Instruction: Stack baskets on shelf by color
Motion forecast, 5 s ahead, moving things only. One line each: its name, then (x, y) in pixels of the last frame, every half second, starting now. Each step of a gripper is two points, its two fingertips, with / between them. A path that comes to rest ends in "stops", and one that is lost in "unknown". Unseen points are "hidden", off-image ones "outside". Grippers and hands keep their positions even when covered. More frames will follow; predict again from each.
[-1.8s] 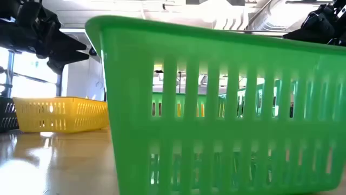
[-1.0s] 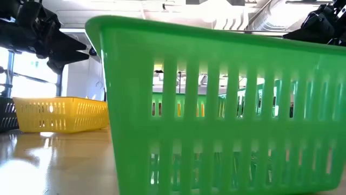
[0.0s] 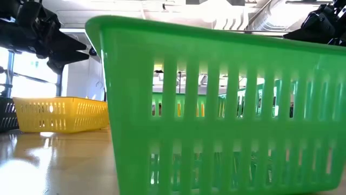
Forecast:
robot's right gripper: (282, 40)/(276, 51) (282, 40)/(275, 51) (282, 40)/(275, 51) (281, 41)/(275, 52) (286, 20)/(279, 32) (293, 19)/(287, 29) (322, 41)/(312, 50) (339, 69)/(327, 75) outside outside outside

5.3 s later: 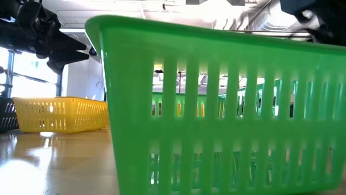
black plastic basket: (314, 117) (279, 78) (245, 39) (234, 51) (230, 75) (227, 87) (225, 90) (224, 94) (223, 98) (224, 102) (224, 102)
robot's right gripper: outside (306, 56)/(306, 56) (242, 33)/(242, 33) (221, 45)/(221, 45) (224, 78)/(224, 78) (227, 92)/(227, 92) (228, 95)/(228, 95) (228, 95)/(228, 95) (229, 95)/(228, 95) (225, 89)/(224, 89) (221, 75)/(222, 76)

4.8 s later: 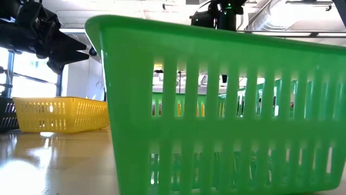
yellow plastic basket: (64, 114) (64, 114) (64, 114) (64, 114) (64, 114) (64, 114) (64, 113) (65, 111) (66, 109) (97, 76) (124, 55)
robot's left gripper: (90, 58)/(87, 51) (90, 58)/(87, 51) (90, 55)/(88, 48) (90, 26)/(85, 12) (92, 13)/outside (78, 39)/(67, 25) (64, 79)/(50, 70) (62, 108)/(50, 105) (55, 116)/(51, 116) (95, 60)/(95, 60) (131, 45)/(131, 45)
robot's right gripper: (224, 81)/(224, 82) (215, 64)/(216, 65) (200, 37)/(201, 39) (194, 19)/(196, 23) (194, 20)/(196, 23) (194, 17)/(196, 21) (194, 17)/(197, 21) (195, 17)/(197, 21) (195, 17)/(197, 21) (194, 18)/(197, 21) (194, 22)/(197, 25)

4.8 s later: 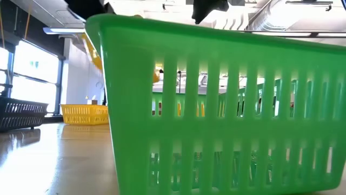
yellow plastic basket: (121, 51) (129, 61) (137, 70) (142, 79) (143, 90) (144, 100) stops
robot's left gripper: (120, 44)/(120, 44) (142, 50)/(142, 50) (145, 60)/(145, 60) (147, 84)/(147, 84) (144, 94)/(144, 94) (145, 92)/(144, 94) (147, 87)/(146, 89) (147, 69)/(147, 71) (131, 54)/(129, 54) (88, 37)/(83, 31) (57, 19)/(50, 6)
robot's right gripper: (194, 20)/(197, 23) (194, 23)/(197, 26) (194, 25)/(198, 27) (195, 30)/(198, 32) (196, 31)/(199, 33) (197, 32)/(200, 33) (200, 33)/(203, 34) (199, 29)/(202, 31) (198, 3)/(201, 8) outside outside

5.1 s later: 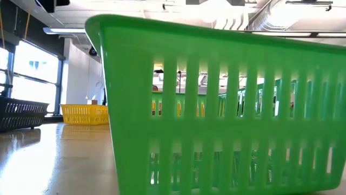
green plastic basket: (221, 109) (221, 109) (221, 109) (221, 109) (224, 106) (223, 75) (183, 33) (165, 23) (151, 16) (178, 24) (184, 42)
robot's left gripper: (52, 16)/(44, 2) (41, 9)/outside (38, 7)/outside (38, 7)/outside (38, 7)/outside (42, 8)/outside (43, 8)/outside (44, 8)/outside (59, 10)/outside (82, 8)/(79, 1) (96, 15)/(97, 12)
robot's right gripper: outside outside outside outside/(259, 31) (338, 133)/(282, 125) outside outside outside (162, 1)/(162, 1) (190, 22)/(190, 22) (195, 45)/(195, 45)

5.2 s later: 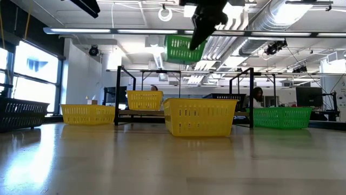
green plastic basket: (185, 49) (187, 80) (187, 87) (187, 91) (187, 94) (186, 99) stops
robot's left gripper: (98, 18)/(100, 15) (100, 22)/(103, 20) (102, 24)/(105, 22) (101, 24)/(104, 22) (101, 24)/(103, 22) (100, 25)/(103, 23) (98, 26)/(100, 23) (55, 40)/(50, 36) outside outside outside
robot's right gripper: (191, 51)/(191, 51) (192, 81)/(192, 81) (191, 89)/(191, 89) (190, 96)/(190, 96) (190, 96)/(190, 96) (191, 96)/(191, 95) (188, 87)/(188, 86) (181, 66)/(181, 66) (173, 50)/(174, 51) (170, 40)/(171, 42) (170, 35)/(171, 37)

